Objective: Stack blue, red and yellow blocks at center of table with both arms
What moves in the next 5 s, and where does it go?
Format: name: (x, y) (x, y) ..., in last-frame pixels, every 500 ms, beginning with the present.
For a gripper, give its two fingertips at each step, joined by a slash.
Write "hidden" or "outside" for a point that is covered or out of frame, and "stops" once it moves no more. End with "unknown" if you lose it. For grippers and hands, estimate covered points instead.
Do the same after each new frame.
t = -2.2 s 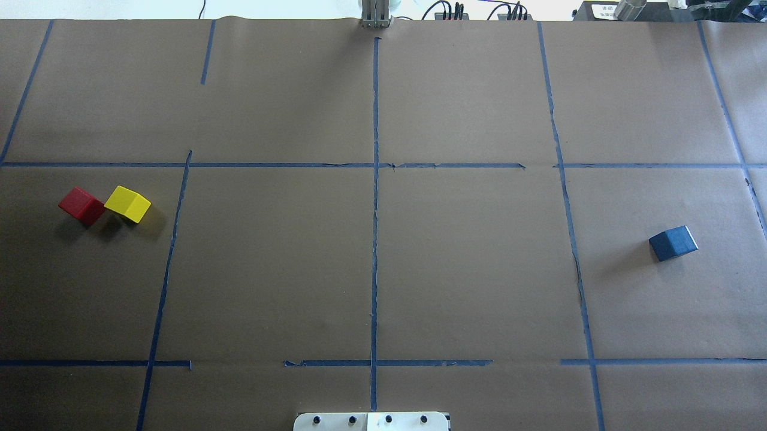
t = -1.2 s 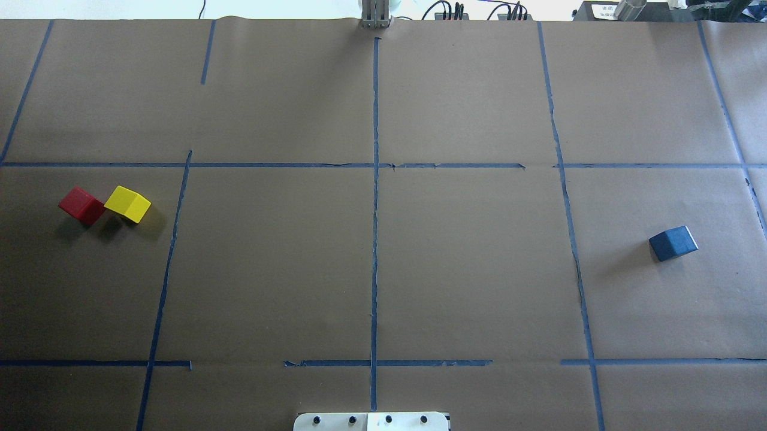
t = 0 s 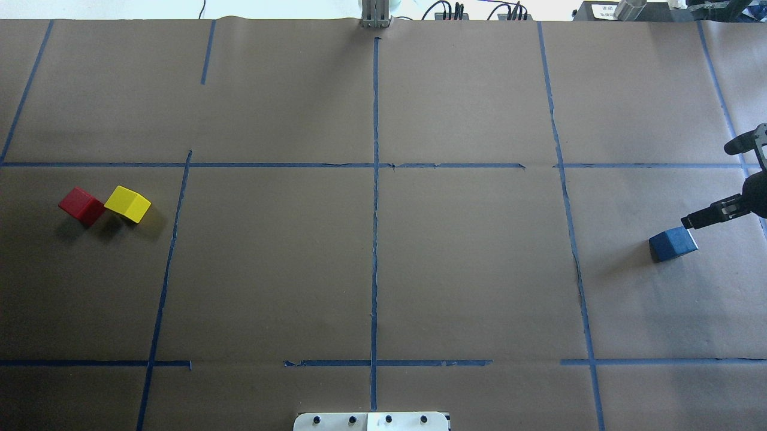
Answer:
blue block: (674, 243) (674, 243) (673, 243) (660, 234) (607, 220) (470, 207) (379, 219) (368, 228) (374, 232) stops
robot's right gripper: (683, 224)/(721, 210) (670, 242)/(706, 227) (660, 256)/(696, 240) (652, 252)/(676, 241) (596, 224)/(618, 219) (455, 212)/(481, 211) (357, 226)/(384, 227) (355, 234)/(381, 234) (353, 236)/(390, 234) (390, 161)/(435, 162) (562, 101)/(605, 93)

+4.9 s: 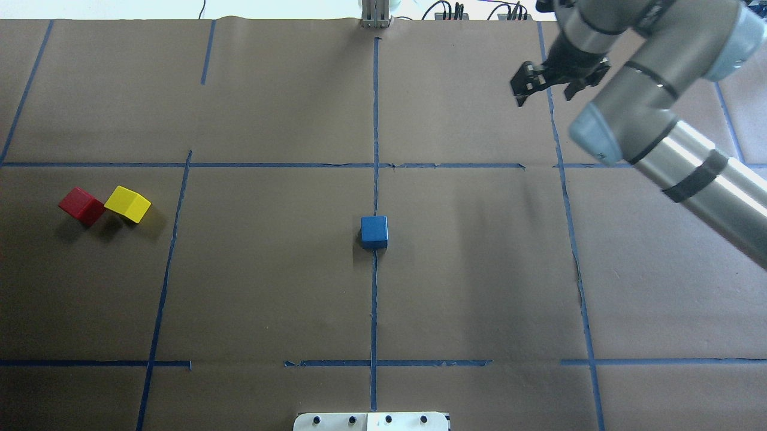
red block: (81, 206) (81, 206) (81, 206) (81, 206) (81, 206) (84, 206) (89, 207) (76, 187) (92, 175) (212, 196) (315, 214)
robot's left gripper: outside outside outside/(24, 188) (47, 181)/(82, 201) (60, 198)/(95, 215) (73, 204)/(103, 219) (85, 207)/(104, 218) (60, 185)/(81, 194) (74, 168)/(100, 175) (202, 197)/(230, 198) (307, 219)/(335, 218)
robot's right gripper: (523, 106)/(566, 101) (724, 125)/(762, 107) outside outside outside outside stops

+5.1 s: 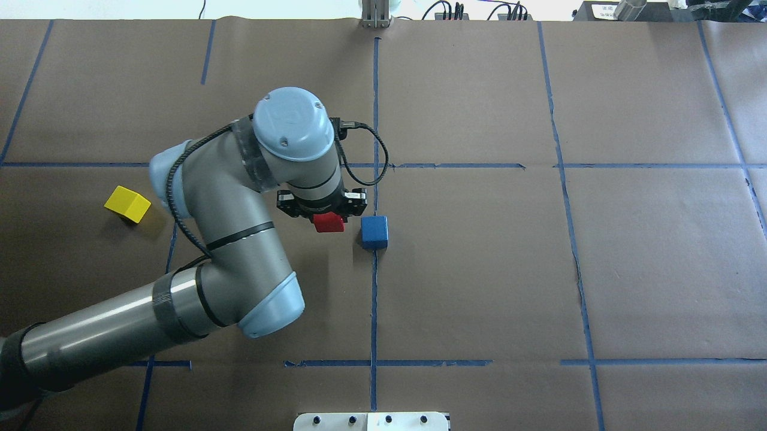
red block: (328, 217) (366, 225) stops
robot's left gripper: (316, 219)/(344, 219) (355, 230)/(382, 229) (360, 234)/(387, 233) (363, 231)/(391, 229) (361, 231)/(388, 229) (358, 233)/(388, 231) (354, 214)/(401, 211) (273, 176)/(319, 181) (145, 178)/(183, 196) (103, 191)/(141, 209) (102, 197)/(140, 211)

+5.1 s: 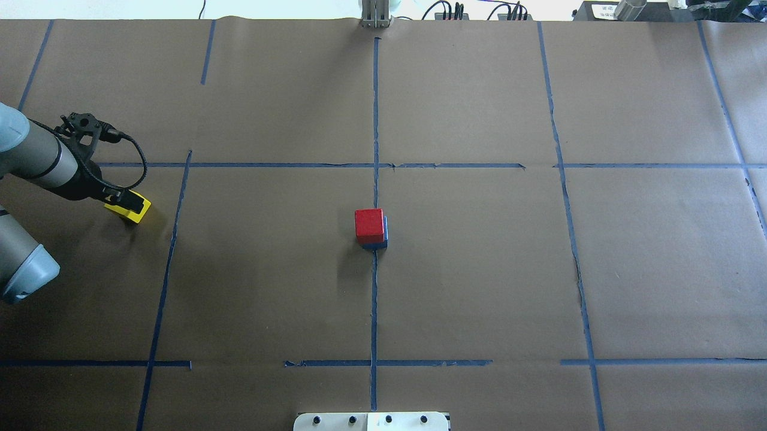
yellow block: (127, 204) (127, 204) (151, 195) (175, 186) (256, 193) (343, 207) (373, 215) stops
robot's left gripper: (102, 197)/(141, 210) (110, 198)/(148, 211) (126, 203)/(148, 211) (150, 190)/(175, 196) (248, 190)/(277, 190) (342, 208)/(371, 205) (362, 218)/(391, 215) (361, 220)/(389, 217) (360, 219)/(388, 217) (359, 217)/(387, 214) (355, 214)/(390, 212)

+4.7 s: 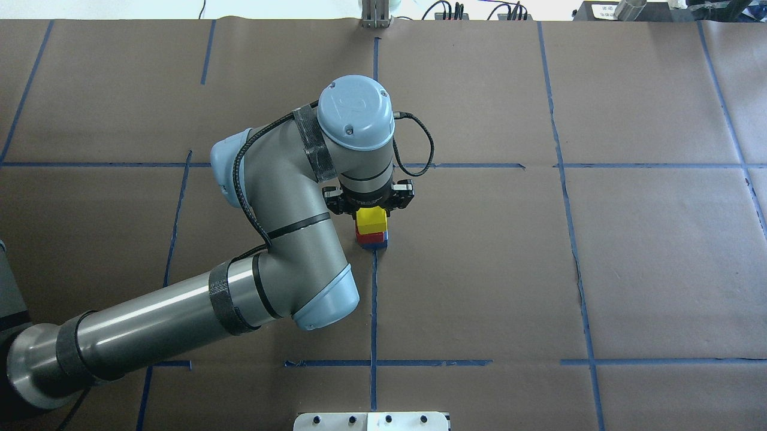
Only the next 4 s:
robot's left gripper: (358, 216)/(387, 214) (350, 207)/(396, 204) (304, 165)/(357, 165) (135, 132)/(182, 144) outside outside outside outside outside

